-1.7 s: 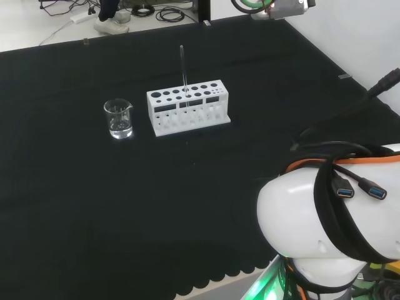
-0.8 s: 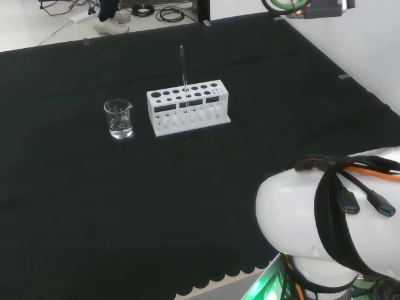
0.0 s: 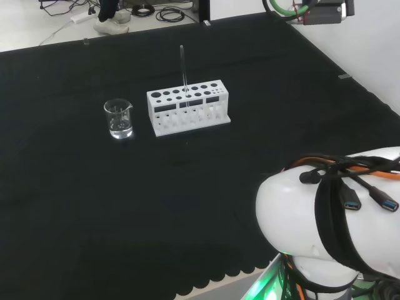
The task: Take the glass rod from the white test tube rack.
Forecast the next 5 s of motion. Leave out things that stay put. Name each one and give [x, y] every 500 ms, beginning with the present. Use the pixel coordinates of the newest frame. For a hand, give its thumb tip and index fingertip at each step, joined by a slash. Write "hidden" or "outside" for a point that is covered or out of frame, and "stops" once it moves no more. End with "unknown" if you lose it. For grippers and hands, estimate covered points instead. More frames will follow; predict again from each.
five-fingered robot hand: [289, 19]/[272, 0] [276, 15]/[252, 0] [260, 14]/[231, 1] [242, 15]/[206, 2] [223, 16]/[181, 3] [215, 21]/[170, 9] [214, 28]/[169, 17] [213, 35]/[168, 25] [212, 41]/[167, 31] [211, 46]/[166, 37] [210, 52]/[166, 43]

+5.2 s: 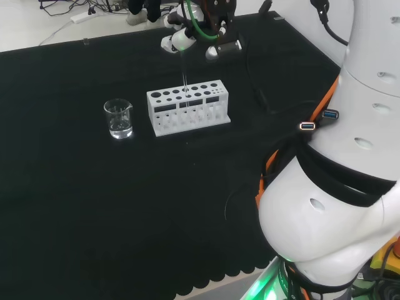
five-fingered robot hand: [210, 54]/[166, 46] [210, 58]/[170, 51] [210, 62]/[174, 56] [211, 65]/[177, 60] [211, 64]/[179, 59] [212, 63]/[180, 58] [212, 62]/[182, 57] [215, 62]/[185, 57] [216, 61]/[187, 57] stops

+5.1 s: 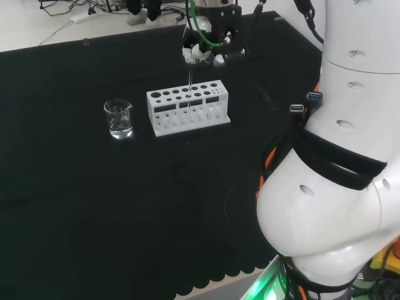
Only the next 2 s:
clear glass rod: [190, 84] [189, 74] [188, 63] [190, 58] [189, 44]
five-fingered robot hand: [217, 62]/[188, 59] [215, 58]/[186, 48] [212, 54]/[184, 37] [212, 45]/[182, 32] [209, 27]/[180, 14]

